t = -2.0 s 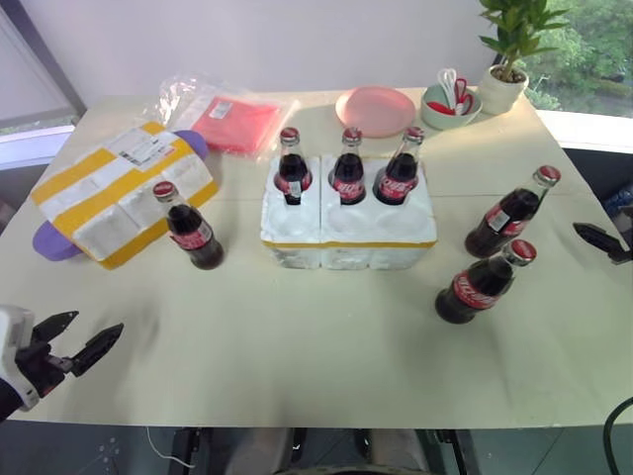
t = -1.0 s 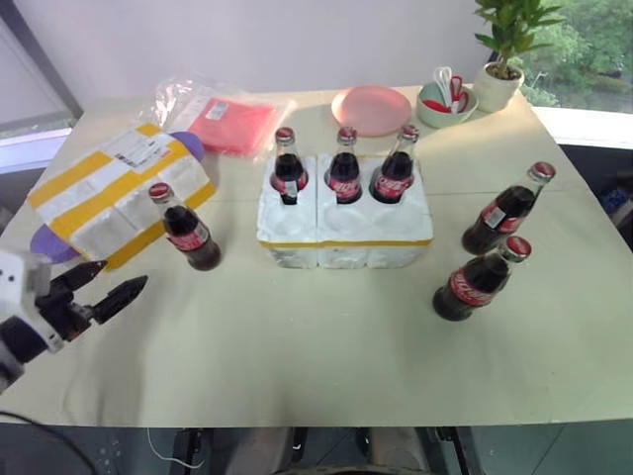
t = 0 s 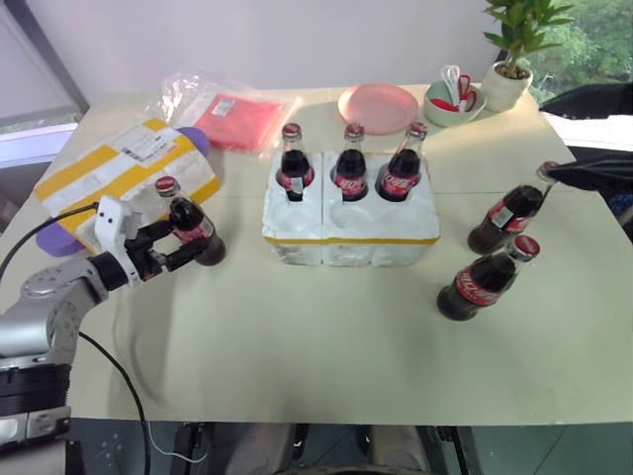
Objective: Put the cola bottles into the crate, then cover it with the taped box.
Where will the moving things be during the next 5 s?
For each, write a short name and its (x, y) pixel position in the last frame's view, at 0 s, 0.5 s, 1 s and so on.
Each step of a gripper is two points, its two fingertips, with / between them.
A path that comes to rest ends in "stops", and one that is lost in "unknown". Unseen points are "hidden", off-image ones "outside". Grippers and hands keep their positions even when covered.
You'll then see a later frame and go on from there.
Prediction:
glass cola bottle: (194, 227) (194, 227) (176, 208) (254, 144) (285, 171) (291, 196) (295, 204) stops
glass cola bottle: (483, 282) (483, 282) (483, 282) (483, 282) (483, 282) (483, 282) (482, 281) (482, 280) (482, 279) (482, 279) (480, 240)
left gripper: (178, 223)/(212, 240) (196, 217)/(226, 232) (188, 203)/(218, 219) (270, 149)/(297, 171) (301, 173)/(316, 198) (301, 182)/(314, 216) (289, 187)/(299, 226) (276, 213)/(278, 260) (276, 223)/(276, 273) (282, 228)/(283, 278) (285, 223)/(288, 274)
right gripper: (545, 172)/(538, 109) (528, 183)/(522, 120) (514, 191)/(513, 129) (504, 196)/(510, 136) (502, 201)/(512, 144) (490, 188)/(503, 135) (495, 214)/(515, 167) (517, 288)/(548, 253) (484, 321)/(521, 297) (462, 294)/(501, 276) (439, 245)/(480, 230)

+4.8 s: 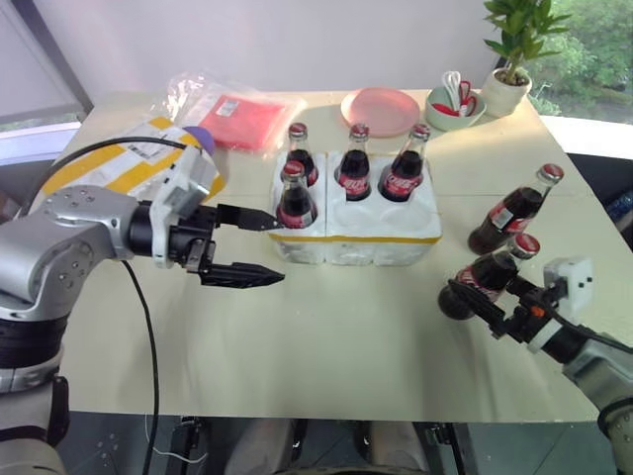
glass cola bottle: (295, 204) (291, 204) (291, 204) (282, 203) (281, 203) (282, 202) (281, 202) (281, 202) (276, 203) stops
glass cola bottle: (484, 280) (475, 179) (393, 170) (350, 185) (340, 198) (339, 201) (338, 201) stops
glass cola bottle: (510, 213) (506, 212) (508, 213) (493, 210) (493, 209) (495, 209) (493, 208) (490, 204) (482, 146) (428, 167) (394, 195)
white foam box with yellow tape: (132, 189) (127, 190) (124, 188) (116, 193) (116, 192) (117, 190) (116, 191) (116, 191) (109, 193) stops
left gripper: (284, 226)/(286, 276) (286, 218)/(291, 270) (288, 206)/(297, 256) (289, 199)/(299, 248) (290, 197)/(300, 246) (293, 196)/(304, 246) (298, 194)/(308, 244) (299, 193)/(309, 243) (300, 195)/(310, 244) (298, 193)/(309, 242) (276, 195)/(291, 244)
right gripper: (448, 281)/(490, 267) (425, 191)/(465, 175) (356, 184)/(389, 166) (322, 200)/(350, 175) (369, 195)/(400, 173) (458, 216)/(500, 205) (478, 220)/(524, 215) (459, 204)/(497, 195) (433, 141)/(473, 133) (383, 176)/(417, 161) (366, 202)/(395, 180)

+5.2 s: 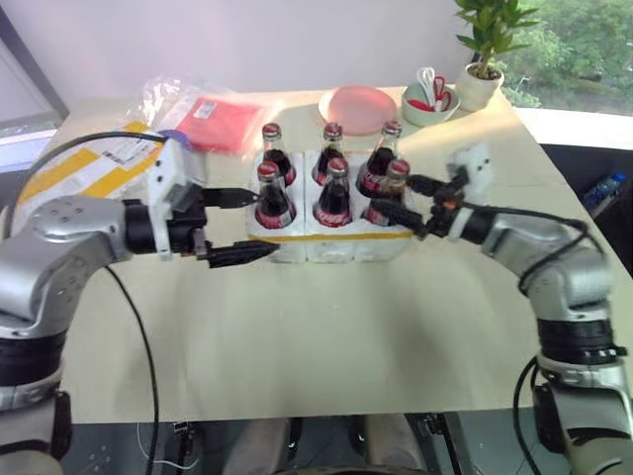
glass cola bottle: (333, 201) (330, 201) (345, 202) (346, 202) (346, 202) (346, 202) (346, 202) (342, 201) (340, 201) hidden hidden
glass cola bottle: (389, 203) (386, 202) (401, 204) (402, 204) (402, 204) (402, 204) (402, 204) (398, 203) (396, 202) hidden hidden
white foam box with yellow tape: (110, 195) (105, 196) (121, 187) (119, 183) (119, 173) (133, 113) (200, 20) (294, 67) (347, 144) (339, 163) (330, 164)
left gripper: (262, 197)/(280, 246) (87, 222)/(132, 256) (33, 215)/(69, 241) (48, 213)/(66, 232) (49, 203)/(62, 218) (53, 137)/(65, 152) (108, 34)/(121, 52) (178, 67)/(183, 88) (238, 127)/(233, 148) (226, 142)/(228, 194) (140, 206)/(156, 242)
right gripper: (370, 203)/(397, 178) (470, 172)/(490, 135) (460, 194)/(465, 143) (466, 205)/(470, 145) (473, 206)/(483, 147) (467, 202)/(481, 143) (463, 197)/(479, 141) (464, 201)/(481, 148) (466, 204)/(486, 152) (466, 204)/(486, 152) (477, 229)/(493, 186)

